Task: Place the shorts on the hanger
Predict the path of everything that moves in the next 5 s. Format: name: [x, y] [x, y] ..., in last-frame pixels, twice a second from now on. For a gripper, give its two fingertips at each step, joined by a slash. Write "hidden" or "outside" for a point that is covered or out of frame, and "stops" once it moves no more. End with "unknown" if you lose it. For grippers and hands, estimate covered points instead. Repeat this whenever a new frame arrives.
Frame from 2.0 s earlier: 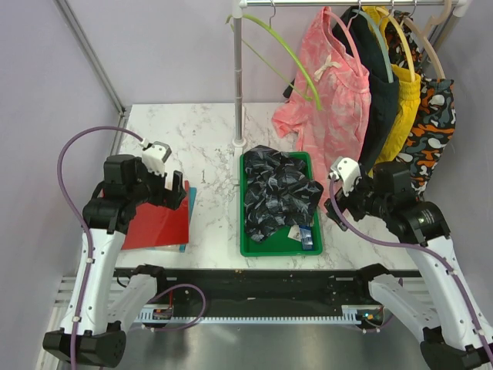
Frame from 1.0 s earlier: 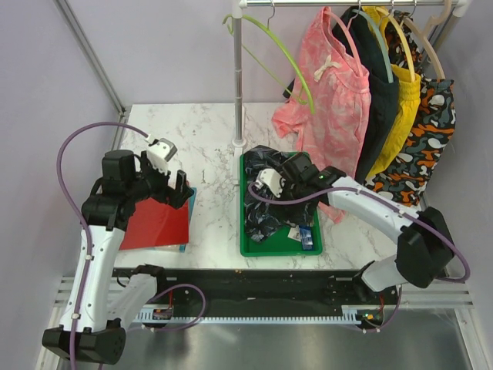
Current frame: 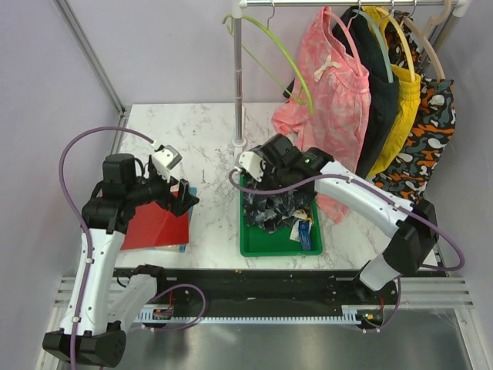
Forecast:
dark patterned shorts: [276, 190] [274, 174] [272, 161] [272, 155] [274, 155] [280, 157] [280, 157] [279, 157] [276, 158] [285, 180] [281, 192]
robot's left gripper: [179, 182]/[198, 199] [195, 187]/[205, 214] [235, 193]/[236, 214] [247, 183]/[247, 204] [244, 185]/[245, 205] [236, 190]/[237, 208] [247, 188]/[246, 210] [255, 186]/[254, 206] [210, 161]/[210, 161] [211, 154]/[211, 154] [210, 156]/[210, 156]
robot's right gripper: [271, 191]/[271, 190] [265, 126]/[266, 125] [265, 119]/[266, 119] [268, 116]/[269, 115] [273, 116]/[274, 115] [286, 113]/[287, 112] [285, 114]/[286, 113] [283, 115]/[284, 114] [324, 106]/[325, 105] [341, 130]/[342, 129] [319, 141]/[320, 140]

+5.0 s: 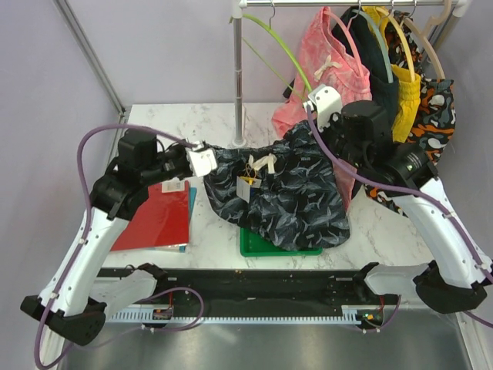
dark patterned shorts: [281, 190] [279, 216] [272, 223] [272, 224] [273, 224] [274, 221] [277, 204] stops
robot's left gripper: [210, 151]/[210, 151] [222, 233]/[222, 233] [219, 251]/[212, 268] [218, 247]/[213, 265] [223, 247]/[216, 271] [222, 244]/[222, 244] [217, 180]/[217, 180] [218, 202]/[218, 211] [214, 186]/[218, 216] [211, 171]/[222, 201] [204, 166]/[218, 195]
robot's right gripper: [318, 136]/[319, 135] [316, 210]/[316, 209] [316, 228]/[325, 208] [320, 231]/[324, 211] [318, 252]/[320, 229] [315, 220]/[315, 220] [323, 168]/[323, 168] [308, 195]/[316, 185] [322, 206]/[332, 180] [308, 131]/[332, 108] [285, 86]/[308, 72]

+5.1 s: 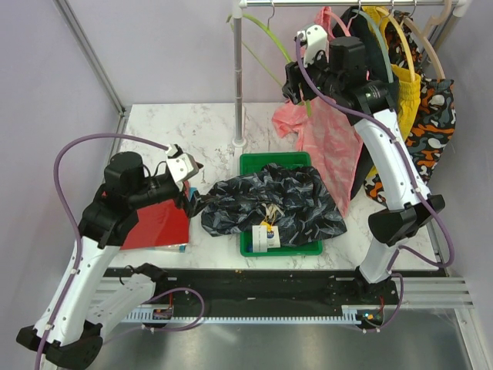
lime green hanger: [272, 59] [276, 52] [291, 69] [311, 131] [284, 184] [274, 201] [276, 207] [283, 208] [290, 204] [299, 199] [301, 201]
robot's left gripper: [204, 167]/[218, 195] [204, 168]/[218, 197] [205, 169]/[219, 197] [209, 174]/[222, 201] [211, 175]/[222, 205] [221, 208]/[221, 210] [220, 220]/[220, 222] [227, 224]/[227, 225] [217, 200]/[221, 212] [216, 193]/[223, 202] [220, 195]/[227, 205]
robot's right gripper: [284, 89]/[301, 78] [290, 78]/[292, 77] [303, 82]/[305, 81] [329, 145]/[330, 143] [330, 201]/[330, 199] [314, 211]/[314, 209] [298, 216]/[296, 185] [274, 212]/[271, 195] [282, 194]/[282, 194] [300, 195]/[300, 195] [300, 196]/[300, 196]

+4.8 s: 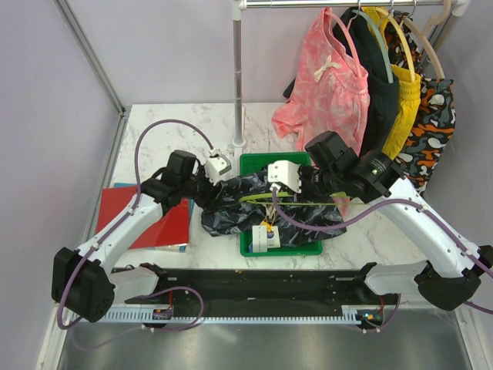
lime green hanger: [302, 198] [300, 207] [296, 200] [288, 199] [283, 198] [278, 197] [275, 198] [270, 192] [258, 173] [260, 170] [259, 169]
robot's left gripper: [217, 193]/[224, 203] [224, 201]/[225, 201] [227, 201]/[227, 201] [227, 198]/[227, 198] [232, 194]/[232, 195] [205, 189]/[212, 210] [220, 192]/[223, 214] [225, 200]/[226, 203] [221, 193]/[222, 195] stops
robot's right gripper: [300, 194]/[300, 194] [300, 203]/[300, 203] [296, 195]/[296, 195] [285, 195]/[285, 195] [271, 194]/[271, 194] [266, 193]/[266, 193] [264, 194]/[264, 194] [269, 198]/[271, 171] [300, 191]/[306, 173] [290, 218]/[294, 197] [290, 211]/[293, 191]

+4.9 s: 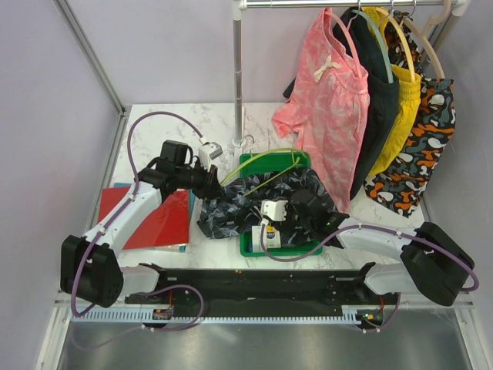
lime green hanger: [260, 170] [258, 167] [244, 146] [240, 160] [245, 178] [246, 187] [245, 187] [247, 185] [254, 184] [260, 183] [266, 185]
robot's left gripper: [224, 193]/[225, 194] [222, 192]/[223, 193] [208, 180]/[209, 181] [197, 194]/[198, 195] [192, 201]/[193, 204] [188, 203]/[189, 205] [194, 199]/[195, 202] [197, 198]/[198, 201] [204, 176]/[205, 180] [224, 185]/[224, 188] [224, 187]/[225, 190]
robot's right gripper: [289, 212]/[292, 191] [298, 187]/[302, 177] [302, 174]/[302, 174] [305, 170]/[305, 170] [305, 170]/[305, 170] [308, 170]/[308, 170] [302, 177]/[315, 170] [311, 173]/[319, 154] [299, 158]/[303, 128] [292, 170]/[292, 142] [291, 193]/[289, 165]

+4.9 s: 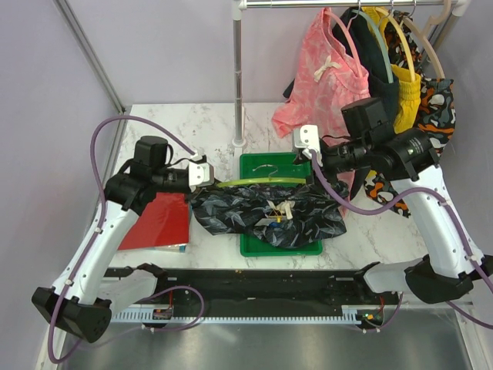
dark patterned shorts: [270, 214] [270, 215] [273, 210] [272, 207] [272, 205] [274, 207] [275, 209] [274, 215] [269, 216] [275, 208] [280, 199]
lime green hanger: [265, 185] [270, 187] [275, 183] [277, 178] [282, 175] [283, 176] [282, 180] [277, 189] [270, 189] [277, 176] [284, 162]
robot's left gripper: [224, 187]/[224, 190] [225, 188]/[225, 192] [197, 184]/[205, 203] [206, 188]/[211, 205] [203, 188]/[203, 188] [191, 174]/[198, 186] [212, 163]/[218, 188] [254, 176]/[254, 191] [246, 186]/[246, 189] [246, 193]/[246, 195] [243, 168]/[244, 192]
robot's right gripper: [294, 193]/[293, 164] [267, 181]/[267, 181] [271, 176]/[271, 176] [270, 170]/[270, 170] [276, 166]/[276, 166] [282, 166]/[282, 166] [281, 170]/[281, 170] [275, 181]/[275, 181] [281, 204]/[283, 177] [290, 210]/[291, 193] [301, 196]/[302, 195]

